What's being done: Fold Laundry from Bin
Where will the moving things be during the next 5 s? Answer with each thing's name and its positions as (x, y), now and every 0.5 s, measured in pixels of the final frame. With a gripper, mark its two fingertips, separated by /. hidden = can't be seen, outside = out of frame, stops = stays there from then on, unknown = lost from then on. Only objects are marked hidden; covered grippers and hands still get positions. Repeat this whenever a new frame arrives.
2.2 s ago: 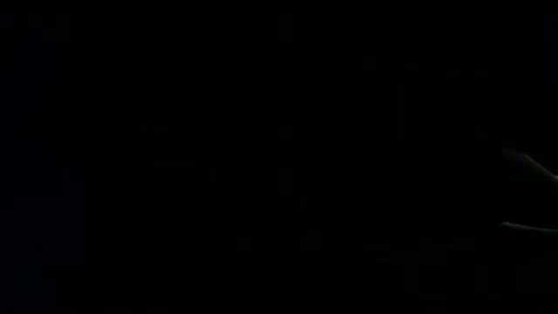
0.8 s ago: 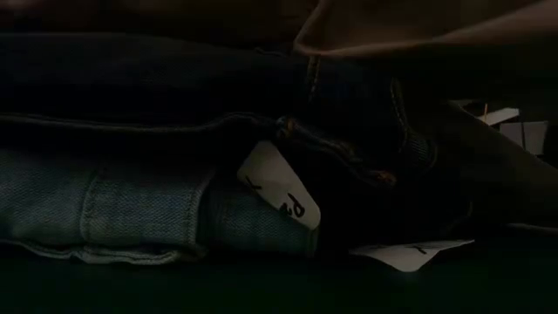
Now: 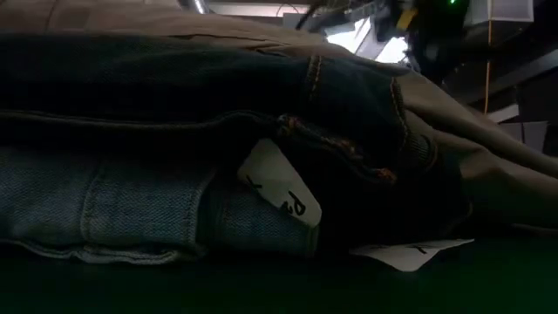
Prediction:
left gripper: outside (70, 57)/(100, 57) (61, 52)/(92, 52) (74, 48)/(105, 48) (78, 48)/(113, 48) (70, 49)/(105, 49) (61, 51)/(98, 51) (61, 51)/(98, 51) (61, 49)/(98, 49) (61, 42)/(98, 43) (61, 37)/(98, 38)
right gripper: (408, 109)/(420, 112) (410, 126)/(425, 129) (410, 122)/(440, 126) (397, 87)/(423, 92) (414, 96)/(445, 105) (438, 120)/(471, 133) (462, 144)/(497, 161) (519, 174)/(554, 183) (527, 188)/(554, 192) (532, 161)/(551, 165) (526, 115)/(539, 119)

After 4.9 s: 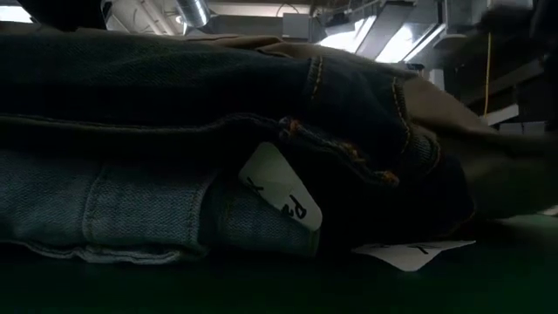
tan pants: (288, 85) (275, 52) (257, 49) (208, 30) (154, 18) (144, 17) (144, 17) (144, 16) (148, 15) (152, 15) (157, 14)
right gripper: (536, 140)/(549, 144) (484, 17)/(499, 21) (388, 0)/(403, 2) outside outside outside outside outside outside outside outside

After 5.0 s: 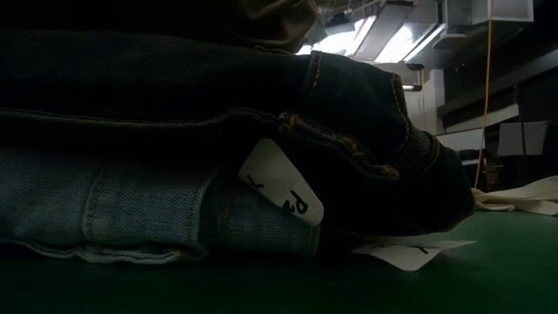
tan pants: (157, 14) (163, 18) (164, 18) (164, 17) (164, 16) (162, 16) (160, 16) (158, 16) (152, 20) (146, 23) (146, 23)
right gripper: outside (330, 26)/(377, 16) (320, 18)/(358, 3) outside outside outside outside outside outside (248, 42)/(298, 54) (246, 26)/(292, 39)

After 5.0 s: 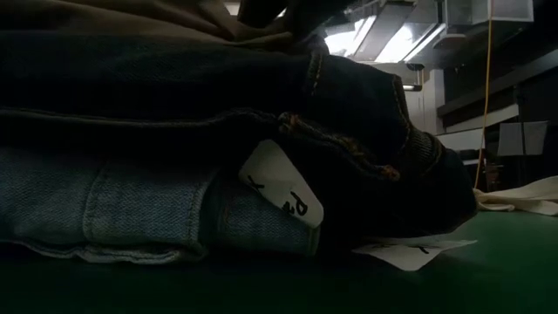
light blue jeans: (144, 206) (144, 206) (148, 205) (153, 204) (153, 204) (153, 204) (144, 211) (131, 222) (192, 209) stops
dark blue jeans: (231, 122) (231, 122) (194, 117) (157, 112) (154, 112) (153, 112) (154, 107) (157, 100) (279, 65) stops
tan pants: (146, 23) (146, 23) (141, 27) (135, 31) (148, 32) (153, 33) hidden hidden hidden hidden hidden
right gripper: (246, 26)/(292, 39) (249, 24)/(298, 31) (268, 62)/(310, 75) (286, 100)/(323, 120) (308, 63)/(357, 77) (313, 83)/(375, 99) (307, 134)/(365, 148) (301, 179)/(344, 187) outside outside outside

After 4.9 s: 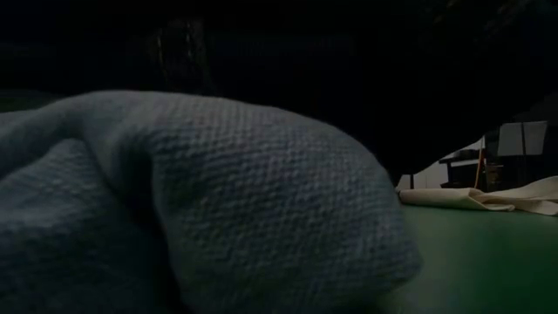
light blue jeans: (192, 209) (192, 209) (192, 209) (192, 209) (192, 209) (192, 209) (192, 209) (194, 210) (199, 210) (201, 210) (205, 210)

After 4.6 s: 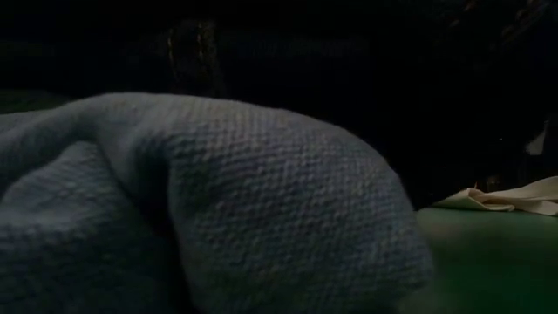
light blue jeans: (201, 210) (207, 210) (213, 210) (165, 204) (130, 199) (115, 187) (108, 162) (111, 126) (118, 89) (131, 64) (163, 49)
dark blue jeans: (286, 66) (291, 66) (295, 65) (271, 65) (235, 64) (201, 56) (179, 44) (168, 26) (168, 9) (183, 2) (202, 0)
right gripper: (375, 153)/(410, 211) outside outside outside outside (292, 108)/(309, 165) (270, 71)/(284, 110) (257, 44)/(270, 72) (253, 20)/(266, 44) outside outside

